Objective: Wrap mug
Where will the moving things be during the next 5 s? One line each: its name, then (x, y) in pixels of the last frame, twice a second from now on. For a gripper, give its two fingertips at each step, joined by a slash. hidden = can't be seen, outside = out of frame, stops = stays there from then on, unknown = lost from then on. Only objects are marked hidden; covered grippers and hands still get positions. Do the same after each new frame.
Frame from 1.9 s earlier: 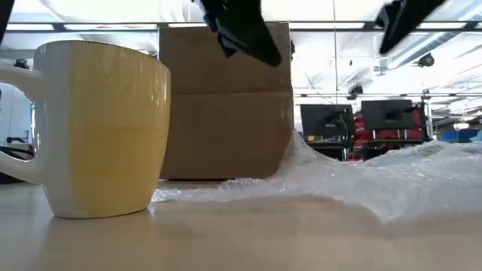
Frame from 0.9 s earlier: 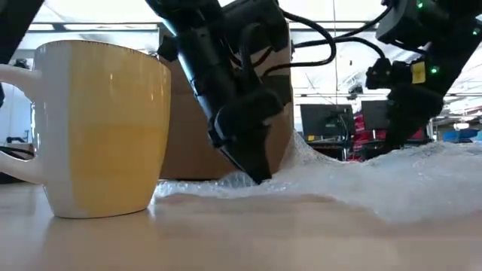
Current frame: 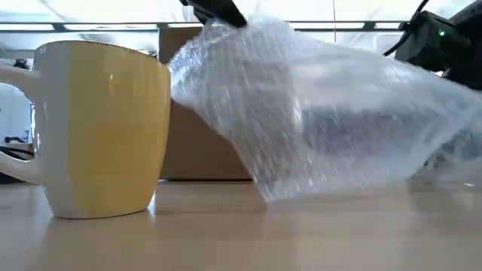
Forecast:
yellow and white mug: (90, 128) (90, 128) (90, 128) (90, 128) (90, 128) (90, 128) (94, 127) (101, 126) (109, 124) (119, 131) (125, 133)
bubble wrap sheet: (324, 113) (305, 111) (287, 109) (265, 113) (249, 118) (245, 119) (245, 118) (245, 115) (245, 113) (246, 113) (254, 117)
left gripper: (244, 25)/(235, 27) (230, 12)/(224, 12) outside outside outside outside outside outside (14, 66)/(3, 84) (23, 112)/(21, 93) (45, 129)/(40, 114)
right gripper: (422, 167)/(429, 170) (398, 160)/(407, 163) (400, 162)/(409, 165) (402, 164)/(411, 166) stops

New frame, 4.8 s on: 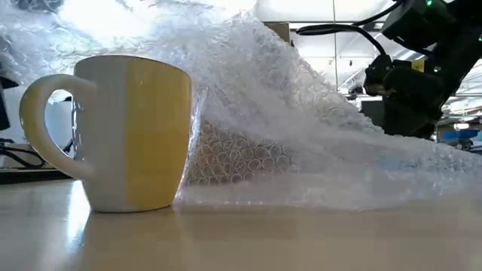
yellow and white mug: (118, 132) (136, 134) (149, 129) (157, 134) (166, 135) (102, 120) hidden hidden hidden hidden (175, 26)
bubble wrap sheet: (245, 113) (267, 124) (280, 122) (280, 128) (282, 128) (260, 129) (254, 125) (247, 121) (241, 117) (241, 152) (241, 188)
left gripper: (9, 128)/(18, 84) (98, 131)/(74, 160) (113, 148)/(111, 169) (116, 142)/(110, 160) (128, 140)/(119, 149) (32, 148)/(23, 151) outside outside outside outside (137, 26)/(128, 30)
right gripper: (401, 167)/(410, 169) (399, 167)/(408, 169) (401, 167)/(410, 169) (402, 167)/(411, 169) (404, 167)/(413, 169) (404, 167)/(413, 169) (396, 167)/(406, 169) (388, 166)/(399, 169) (380, 166)/(392, 169) (374, 165)/(384, 167) (368, 164)/(377, 166)

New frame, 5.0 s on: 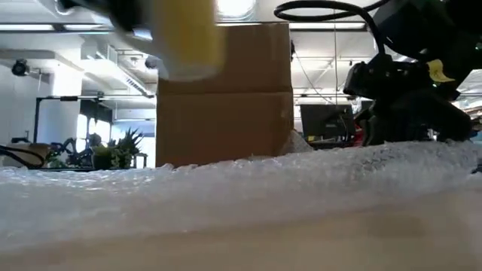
yellow and white mug: (175, 26) (216, 79) (258, 131) stops
bubble wrap sheet: (241, 188) (241, 189) (241, 190) (241, 190) (241, 193) (241, 157) (241, 141) (241, 124) stops
left gripper: (137, 26)/(128, 30) (180, 88)/(171, 92) (222, 149)/(214, 154) (173, 108)/(166, 102) (164, 163)/(157, 167) (177, 165)/(168, 169) (185, 167)/(175, 170) (177, 109)/(167, 114) (84, 83)/(75, 89) (81, 89)/(68, 98) (112, 78)/(92, 83)
right gripper: (368, 164)/(377, 166) (364, 164)/(373, 166) (360, 164)/(369, 166) (346, 149)/(365, 129) (352, 167)/(364, 170) (370, 140)/(381, 145) (393, 124)/(404, 129) (422, 79)/(431, 87) (407, 19)/(418, 26) (392, 113)/(403, 119) (380, 139)/(394, 144)

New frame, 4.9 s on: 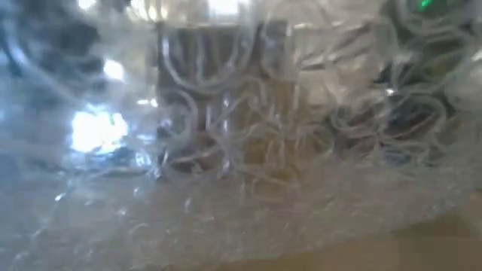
yellow and white mug: (258, 131) (258, 131) (258, 131) (256, 129) (271, 99) (255, 98) (254, 126) (257, 132) (256, 129) stops
left gripper: (98, 75)/(79, 83) (169, 87)/(143, 83) (192, 90)/(166, 94) (215, 124)/(202, 128) (223, 97)/(211, 102) (202, 101)/(192, 105) (202, 126)/(191, 132) (203, 132)/(193, 137) (203, 132)/(193, 137) (206, 130)/(196, 135) (210, 127)/(200, 133)
right gripper: (380, 135)/(393, 140) (380, 154)/(399, 158) (380, 157)/(399, 160) (380, 157)/(399, 160) (383, 158)/(402, 161) (384, 158)/(403, 161) (384, 157)/(403, 160) (366, 155)/(382, 158) (369, 127)/(380, 130) (353, 86)/(364, 90) (334, 49)/(345, 54)

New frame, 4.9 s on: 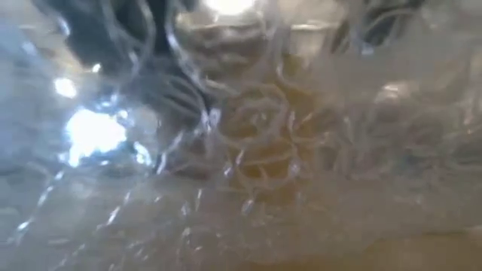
left gripper: (209, 128)/(199, 134) (214, 122)/(203, 128) (214, 122)/(203, 128) (216, 92)/(198, 101) (218, 62)/(193, 73) (231, 54)/(199, 74) (241, 52)/(203, 77) (240, 51)/(203, 70) (240, 51)/(203, 69) (202, 46)/(176, 56) (205, 48)/(169, 66)
right gripper: (335, 51)/(346, 56) (328, 39)/(339, 45) (322, 38)/(334, 44) (304, 39)/(316, 44) (286, 41)/(297, 44) (280, 46)/(292, 48) (279, 48)/(290, 50) (280, 47)/(291, 49) (264, 30)/(275, 33) (284, 46)/(296, 48) outside

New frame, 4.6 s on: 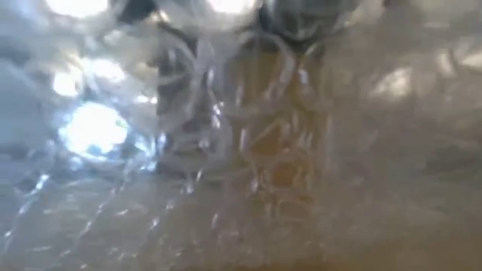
yellow and white mug: (267, 128) (268, 127) (269, 127) (269, 124) (283, 125) (293, 126) (294, 126) (292, 126) (291, 128) (296, 129) (300, 129)
left gripper: (192, 45)/(169, 53) (208, 49)/(169, 69) (224, 53)/(169, 86) (232, 48)/(169, 99) (246, 42)/(182, 102) outside (218, 59)/(185, 54) (258, 51)/(224, 64) (258, 53)/(227, 64) (264, 52)/(228, 66) (263, 52)/(227, 70)
right gripper: (290, 51)/(303, 53) outside outside (309, 17)/(322, 17) (318, 39)/(333, 41) (329, 48)/(345, 48) (325, 47)/(344, 49) (327, 47)/(344, 49) (304, 39)/(321, 40) (300, 47)/(318, 48) (305, 48)/(323, 49)

